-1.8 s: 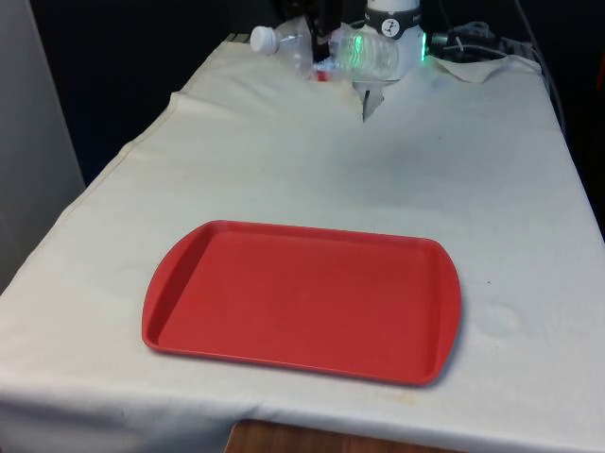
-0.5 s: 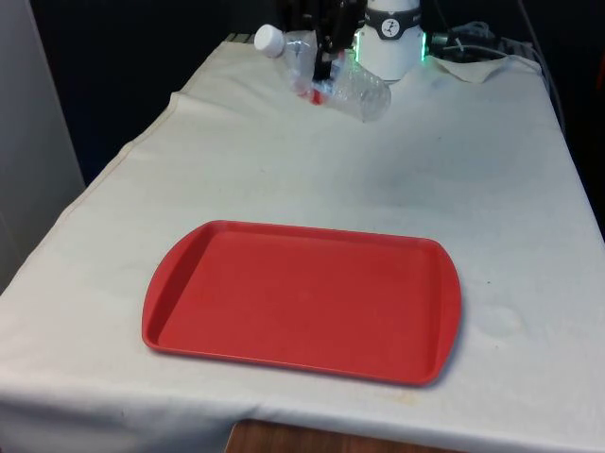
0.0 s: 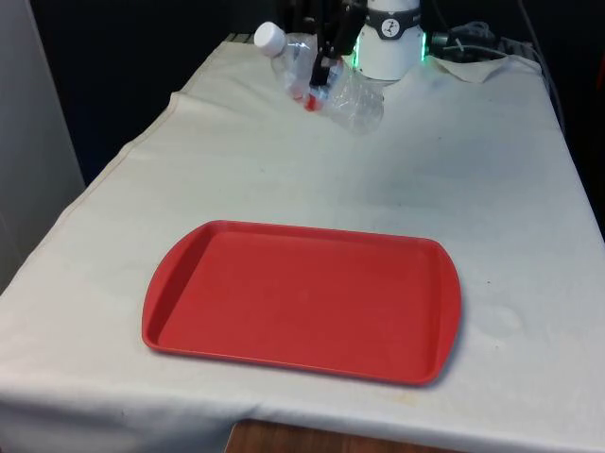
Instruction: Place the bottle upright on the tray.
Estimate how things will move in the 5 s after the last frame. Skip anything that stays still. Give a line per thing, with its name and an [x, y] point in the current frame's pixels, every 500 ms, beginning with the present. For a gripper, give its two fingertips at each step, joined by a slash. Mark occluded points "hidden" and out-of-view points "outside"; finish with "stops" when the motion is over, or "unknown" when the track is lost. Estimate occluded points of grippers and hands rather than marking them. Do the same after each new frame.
clear plastic bottle with white cap: [322, 80] [319, 87] [315, 92] [313, 93] [312, 94] [314, 93] [320, 88] [327, 82] [332, 77] [335, 71] [334, 63]
black two-finger gripper: [318, 85]/[317, 68] [315, 90]/[314, 73] [313, 93]/[312, 76] [312, 95]/[311, 77] [313, 96]/[311, 78] [316, 94]/[312, 76] [324, 89]/[318, 72] [332, 83]/[325, 66] [337, 77]/[329, 61] [340, 69]/[331, 55] [340, 59]/[331, 45]

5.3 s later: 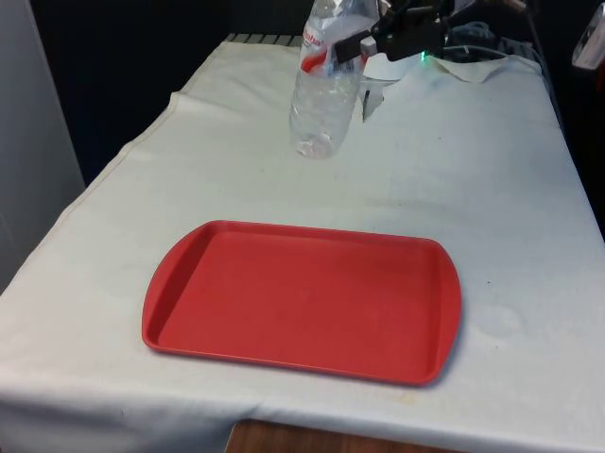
clear plastic bottle with white cap: [333, 59] [337, 55] [341, 51] [340, 66] [338, 90] [338, 109] [340, 127] [344, 151] [345, 163] [345, 164] [345, 173]
black two-finger gripper: [338, 54]/[330, 40] [343, 48]/[334, 34] [348, 42]/[338, 29] [345, 53]/[336, 40] [340, 78]/[331, 64] [339, 99]/[330, 84] [340, 119]/[331, 104] [342, 144]/[334, 128] [342, 157]/[334, 141] [344, 157]/[335, 141] [343, 165]/[335, 149]

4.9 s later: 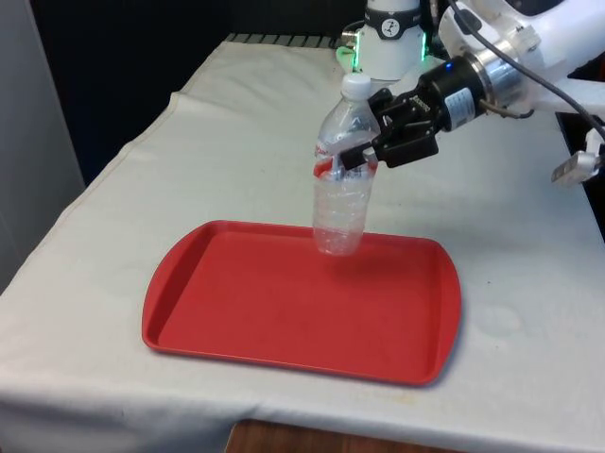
clear plastic bottle with white cap: [345, 168] [346, 191] [346, 197] [345, 203] stops
black two-finger gripper: [343, 160]/[335, 144] [344, 183]/[336, 167] [343, 190]/[335, 173] [342, 196]/[334, 179] [342, 198]/[333, 181] [341, 199]/[333, 182] [342, 201]/[332, 181] [353, 209]/[332, 176] [365, 210]/[339, 171] [379, 205]/[353, 168] [398, 202]/[372, 167]

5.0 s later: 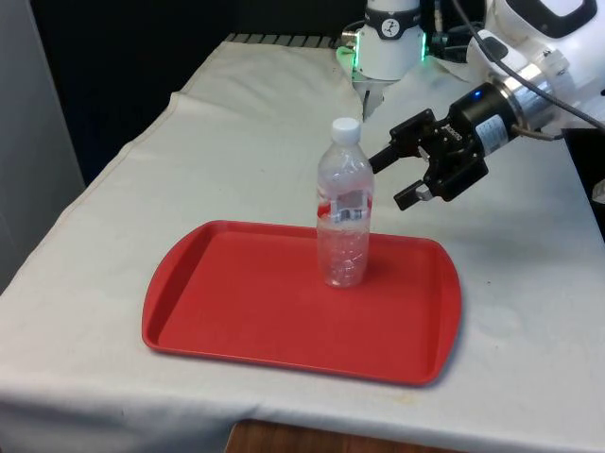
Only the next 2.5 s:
black two-finger gripper: [398, 202]/[372, 167] [407, 172]/[380, 140] [416, 139]/[389, 110] [425, 100]/[396, 74] [423, 60]/[394, 38] [409, 38]/[385, 21]

